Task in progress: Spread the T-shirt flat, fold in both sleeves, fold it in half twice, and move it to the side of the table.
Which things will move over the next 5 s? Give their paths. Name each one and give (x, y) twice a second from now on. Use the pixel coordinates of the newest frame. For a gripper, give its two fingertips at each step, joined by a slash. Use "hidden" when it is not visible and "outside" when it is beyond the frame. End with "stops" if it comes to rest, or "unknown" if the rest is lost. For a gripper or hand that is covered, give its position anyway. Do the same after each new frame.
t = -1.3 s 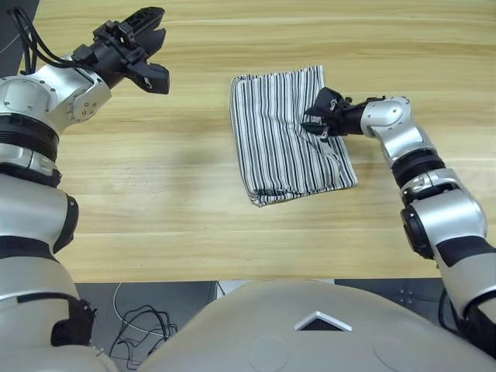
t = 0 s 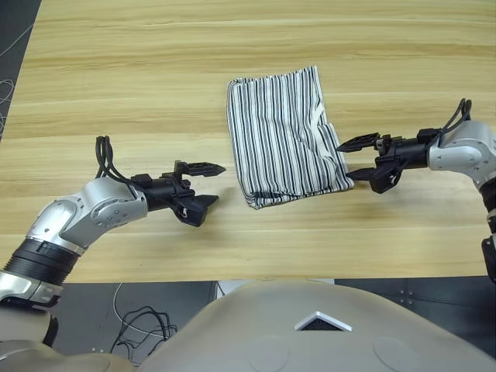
black and white striped T-shirt: (284, 138) (284, 138) (284, 138) (284, 138) (284, 138) (279, 154) (272, 175) (267, 178) (264, 162) (261, 154) (260, 150)
left gripper: (226, 169)/(219, 197) (240, 162)/(234, 190) (248, 167)/(240, 195) (261, 171)/(254, 199) (257, 181)/(254, 196) (249, 200)/(247, 210) (240, 222)/(238, 229) (229, 219)/(229, 219) (216, 176)/(217, 169) (207, 143)/(206, 132) (192, 131)/(186, 115)
right gripper: (336, 150)/(346, 175) (346, 94)/(344, 134) (350, 143)/(357, 173) (328, 158)/(336, 186) (327, 171)/(330, 184) (326, 190)/(328, 195) (326, 210)/(326, 208) (324, 204)/(323, 198) (316, 160)/(314, 151) (302, 127)/(302, 114) (280, 125)/(279, 105)

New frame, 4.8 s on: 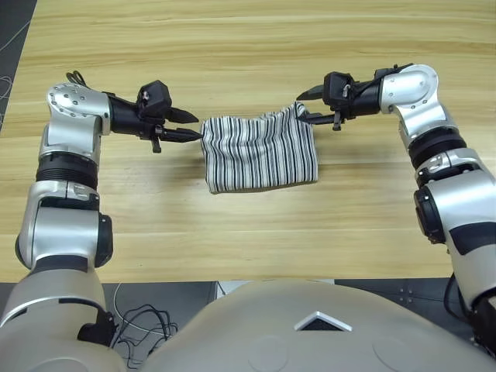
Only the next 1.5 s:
black and white striped T-shirt: (260, 150) (260, 150) (319, 109) (455, 100)
left gripper: (203, 136)/(199, 120) (176, 123)/(166, 107) (179, 61)/(162, 48) (159, 11)/(148, 8)
right gripper: (297, 119)/(296, 99) (255, 134)/(253, 113) (300, 109)/(299, 99) outside

